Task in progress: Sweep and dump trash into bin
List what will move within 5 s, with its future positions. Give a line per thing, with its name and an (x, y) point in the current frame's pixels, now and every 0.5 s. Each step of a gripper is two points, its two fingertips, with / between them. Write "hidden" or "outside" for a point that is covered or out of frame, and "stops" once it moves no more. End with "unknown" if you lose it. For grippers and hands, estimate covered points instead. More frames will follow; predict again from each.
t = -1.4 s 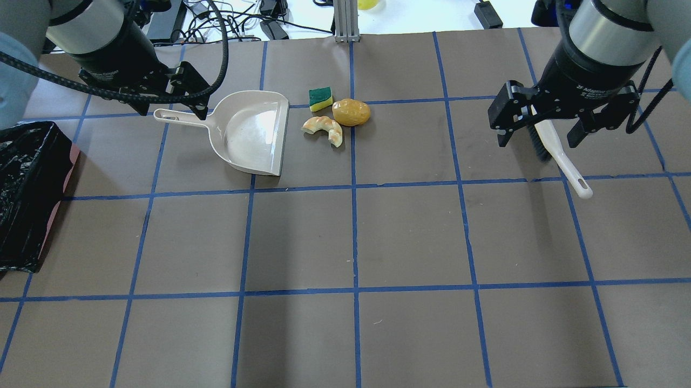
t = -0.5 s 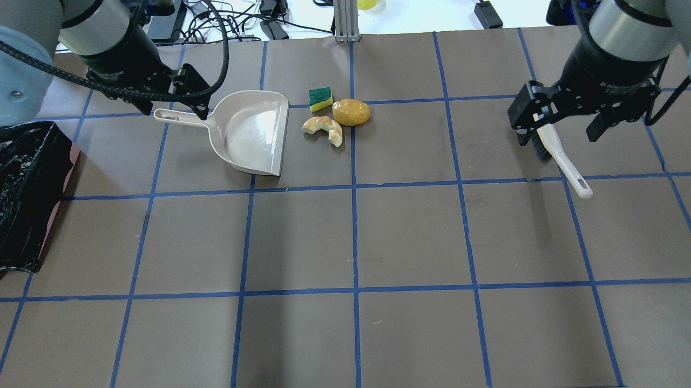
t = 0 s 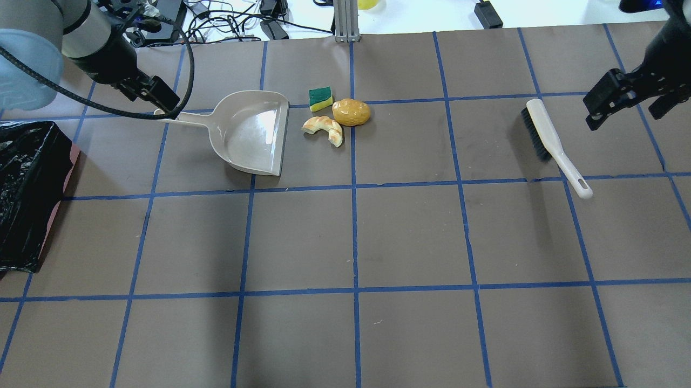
white hand brush with black bristles: (553, 142) (553, 142) (553, 142) (553, 142) (553, 142) (553, 142) (553, 142) (554, 140) (540, 125) (488, 116) (434, 119)
robot's left gripper: (140, 100)/(177, 117) (156, 97)/(172, 127) (175, 98)/(177, 129) (182, 102)/(181, 132) (182, 111)/(179, 140) (185, 116)/(182, 143) (187, 125)/(186, 141) (188, 129)/(187, 139) (187, 130)/(186, 140) (186, 129)/(185, 140) (189, 124)/(188, 135)
robot's right gripper: (590, 126)/(648, 116) (586, 130)/(633, 119) (563, 146)/(603, 137) (551, 160)/(588, 153) (549, 172)/(587, 167) (554, 178)/(586, 174) (556, 182)/(581, 180) (563, 182)/(574, 181) (551, 164)/(562, 163) (487, 155)/(499, 154) (432, 157)/(443, 157)

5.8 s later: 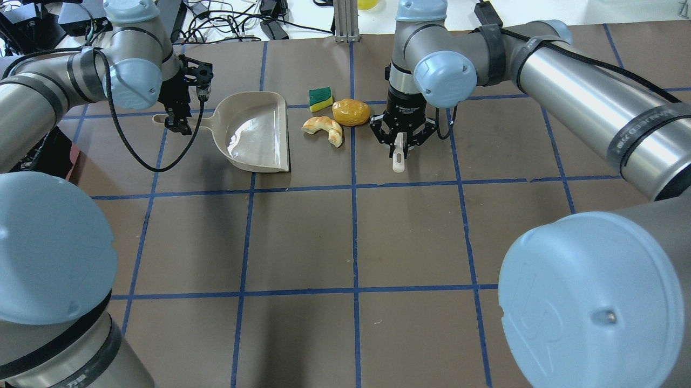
white hand brush with black bristles: (399, 117) (384, 118) (365, 123) (327, 129) (287, 134) (282, 128) (282, 122) (291, 112) (311, 99) (332, 85) (345, 77)
green and yellow sponge: (321, 99) (321, 99) (320, 98) (312, 90) hidden hidden hidden hidden hidden hidden (311, 82)
yellow-brown potato: (351, 112) (350, 112) (343, 109) (318, 101) hidden hidden hidden hidden hidden hidden (298, 97)
curved croissant piece: (323, 129) (322, 129) (320, 130) (306, 130) hidden hidden hidden (252, 128) (254, 123) (256, 119) (257, 116)
robot's right gripper: (392, 156)/(403, 157) (378, 158)/(389, 159) (357, 164)/(368, 165) (319, 170)/(330, 172) (276, 175)/(287, 178) (244, 185)/(255, 189) (245, 174)/(256, 178) (300, 144)/(312, 145) (329, 126)/(340, 126) (339, 114)/(350, 113) (343, 112)/(353, 111)

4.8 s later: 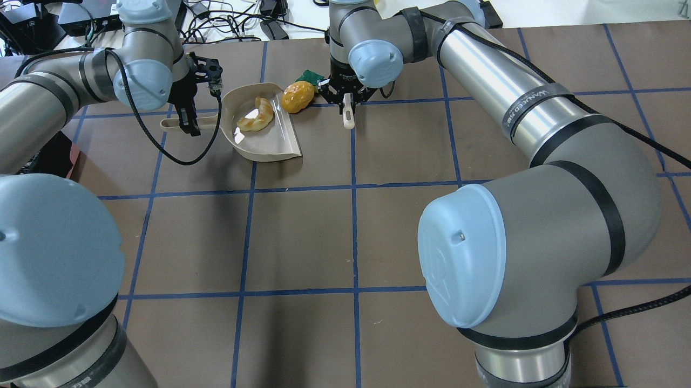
white hand brush with black bristles: (344, 78) (345, 76) (342, 75) (335, 78) (317, 86) (299, 103) (281, 120) (273, 142) (269, 153) (277, 147) (308, 131)
green and yellow sponge: (311, 82) (311, 82) (311, 82) (310, 82) (297, 79) hidden hidden hidden hidden hidden hidden
yellow-brown potato: (298, 97) (298, 97) (298, 97) (298, 97) (294, 97) (278, 100) (260, 102) hidden hidden hidden (250, 102)
robot's right gripper: (342, 112)/(352, 112) (343, 111)/(352, 111) (340, 107)/(349, 107) (333, 110)/(343, 109) (319, 120)/(328, 119) (297, 138)/(307, 137) (286, 157)/(296, 157) (276, 182)/(286, 182) (267, 194)/(278, 195) (270, 193)/(281, 194) (304, 176)/(316, 177)

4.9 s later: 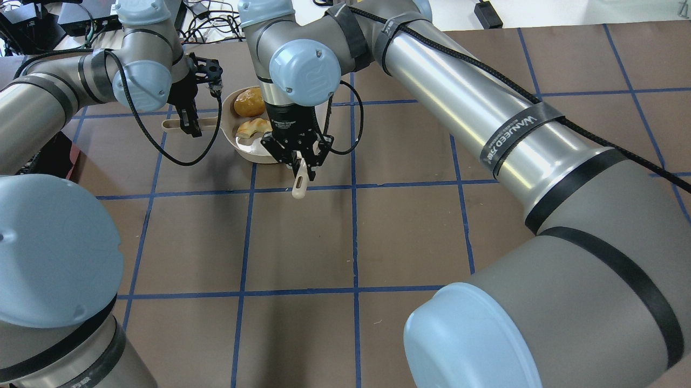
beige dustpan: (249, 125) (241, 119) (223, 107) (187, 99) (102, 98) (32, 102) (1, 113) hidden hidden hidden hidden
white hand brush with black bristles: (302, 133) (349, 119) (414, 104) (472, 93) (512, 94) (542, 103) (552, 123) (559, 134) (557, 138) stops
green and yellow sponge: hidden (281, 108) (260, 94) (221, 83) (132, 81) (73, 80) hidden hidden hidden hidden (9, 197)
yellow-brown potato: (250, 102) (241, 97) (221, 87) (183, 80) (97, 79) (41, 79) hidden hidden hidden (0, 153) hidden
curved croissant piece: (256, 130) (250, 126) (232, 114) (197, 106) (111, 108) (54, 110) hidden hidden hidden hidden hidden
robot's left gripper: (197, 127)/(198, 137) (190, 125)/(191, 135) (183, 122)/(185, 132) (140, 114)/(143, 124) (56, 115)/(59, 126) outside outside outside outside stops
robot's right gripper: (298, 179)/(310, 180) (347, 162)/(359, 162) (414, 145)/(427, 144) (472, 129)/(486, 128) (519, 132)/(531, 133) (539, 153)/(551, 154) (559, 170)/(571, 170) (565, 177)/(576, 178) (563, 181)/(575, 181) (559, 181)/(571, 181) (558, 181)/(569, 181)

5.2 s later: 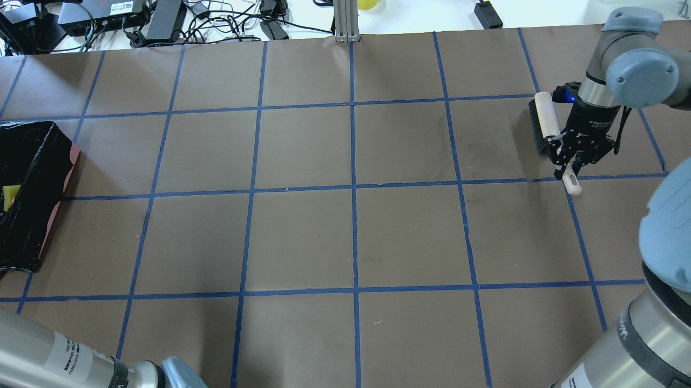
beige dustpan: hidden hidden hidden hidden hidden hidden (138, 92) (189, 101) (227, 111) (235, 122) (243, 133)
robot's left gripper: outside outside outside outside outside outside (73, 80)/(70, 92) (156, 100)/(155, 110) (178, 111)/(177, 121) (190, 111)/(186, 121) (193, 119)/(190, 129)
robot's right gripper: (558, 179)/(569, 179) (547, 169)/(584, 168) (554, 124)/(600, 123) (549, 83)/(603, 85) (502, 77)/(560, 76) (497, 82)/(556, 80) (495, 97)/(554, 93) (489, 102)/(546, 98) stops

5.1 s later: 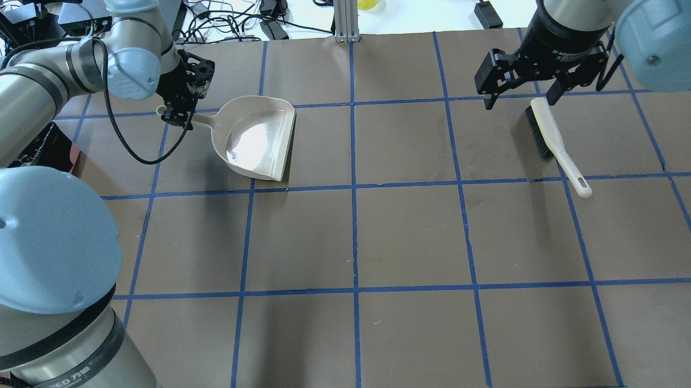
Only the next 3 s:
robot's left gripper: (193, 120)/(190, 131) (193, 113)/(187, 131) (171, 81)/(168, 106) (173, 67)/(189, 94) (148, 88)/(179, 110) (145, 130)/(185, 145) (145, 134)/(192, 140)

